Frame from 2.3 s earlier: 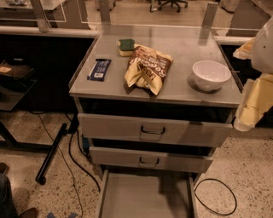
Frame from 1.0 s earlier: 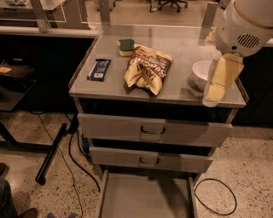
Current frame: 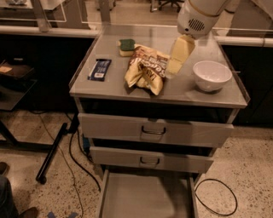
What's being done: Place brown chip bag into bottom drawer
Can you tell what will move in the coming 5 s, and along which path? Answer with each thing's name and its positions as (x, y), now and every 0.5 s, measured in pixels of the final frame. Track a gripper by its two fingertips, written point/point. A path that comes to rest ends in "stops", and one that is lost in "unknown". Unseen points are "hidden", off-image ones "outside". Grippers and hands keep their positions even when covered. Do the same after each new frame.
brown chip bag: (148, 69) (148, 69) (148, 69) (148, 69) (148, 69) (148, 68) (148, 66) (148, 66) (148, 65) (147, 66) (139, 75)
robot gripper: (170, 76)/(180, 28) (159, 73)/(170, 28) (149, 71)/(161, 28) (142, 75)/(156, 34) (136, 79)/(151, 41) (135, 81)/(150, 45) (136, 80)/(148, 55) (139, 77)/(147, 59) (141, 74)/(146, 63) (141, 72)/(144, 66) (136, 77)/(139, 72)

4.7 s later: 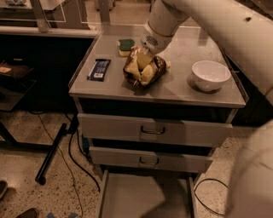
brown chip bag: (145, 67) (138, 79) (136, 92) (135, 118) (134, 144) (134, 162) (134, 163) (143, 176) (150, 184) (153, 191) (150, 199)
robot gripper: (140, 72)/(143, 67) (136, 82)/(139, 78) (133, 98)/(136, 93) (133, 121)/(136, 117) (134, 144)/(137, 140) (135, 160)/(137, 156) (135, 161)/(137, 157) (145, 175)/(147, 171) (152, 182)/(154, 178) (155, 188)/(157, 184) (151, 196)/(153, 192)

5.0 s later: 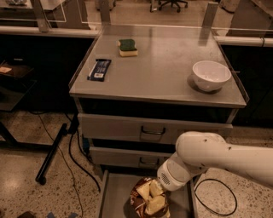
brown chip bag: (150, 199) (148, 201) (147, 202) (151, 204) (156, 206) (154, 203) (151, 198) (151, 196) (150, 194) (151, 195) (152, 196)
robot gripper: (151, 196)/(153, 192) (150, 197)/(152, 194) (149, 198)/(151, 195) (153, 201)/(154, 197) (157, 204)/(158, 200) (157, 200)/(158, 197) (155, 194)/(156, 190) (154, 191)/(155, 188) (153, 189)/(154, 186) (154, 191)/(155, 188) (155, 193)/(156, 190)

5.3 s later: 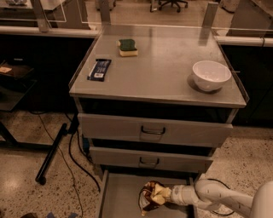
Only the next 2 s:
brown chip bag: (152, 197) (154, 202) (154, 203) (151, 202) (143, 198)
robot gripper: (156, 195)/(157, 192) (159, 202)/(160, 198) (159, 202)/(160, 199) (157, 200)/(161, 201) (153, 193)/(163, 206)

